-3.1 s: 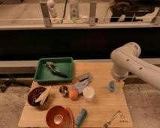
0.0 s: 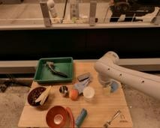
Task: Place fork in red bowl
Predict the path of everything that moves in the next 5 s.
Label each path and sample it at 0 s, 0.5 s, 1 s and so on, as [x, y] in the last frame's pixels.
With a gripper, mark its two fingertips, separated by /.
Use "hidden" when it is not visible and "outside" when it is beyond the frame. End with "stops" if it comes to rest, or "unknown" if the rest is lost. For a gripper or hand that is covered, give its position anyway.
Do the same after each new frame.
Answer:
robot's right gripper: [105, 93]/[97, 77] [110, 97]/[101, 80] [115, 106]/[105, 87] [124, 109]/[113, 91] [128, 116]/[116, 97] [123, 117]/[112, 98] [122, 117]/[111, 99] [121, 118]/[110, 100] [119, 118]/[109, 100] [118, 118]/[108, 100] [118, 118]/[108, 100]

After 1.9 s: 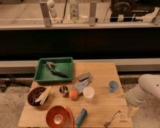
robot's right gripper: [128, 115]/[116, 96] [123, 117]/[112, 98] [123, 117]/[112, 99] [121, 118]/[110, 100] [120, 118]/[109, 100] [119, 118]/[108, 100] [118, 118]/[108, 100] [117, 117]/[107, 100] [116, 117]/[106, 100] [115, 117]/[106, 100] [114, 117]/[105, 100]

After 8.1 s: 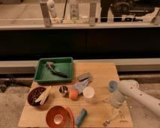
metal fork: [112, 119] [111, 118] [111, 118] [111, 118] [111, 118] [111, 118] [111, 116] [111, 114] [110, 111] [108, 108] [105, 102]
robot's right gripper: [111, 116]/[102, 99] [110, 115]/[101, 99] [110, 115]/[101, 99] [112, 117]/[103, 100] [114, 120]/[104, 103] [112, 119]/[105, 108] [110, 114]/[108, 111] [110, 113]/[109, 111] [109, 110]/[108, 108] [107, 105]/[106, 103] [102, 99]/[101, 97]

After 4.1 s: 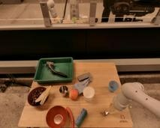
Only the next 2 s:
metal fork: [110, 111] [107, 106] [104, 101] [99, 98] [94, 95]
robot's right gripper: [108, 108]/[107, 106] [106, 104]/[106, 102] [101, 98]/[101, 97] [97, 95]/[96, 93] [91, 94]/[90, 92]

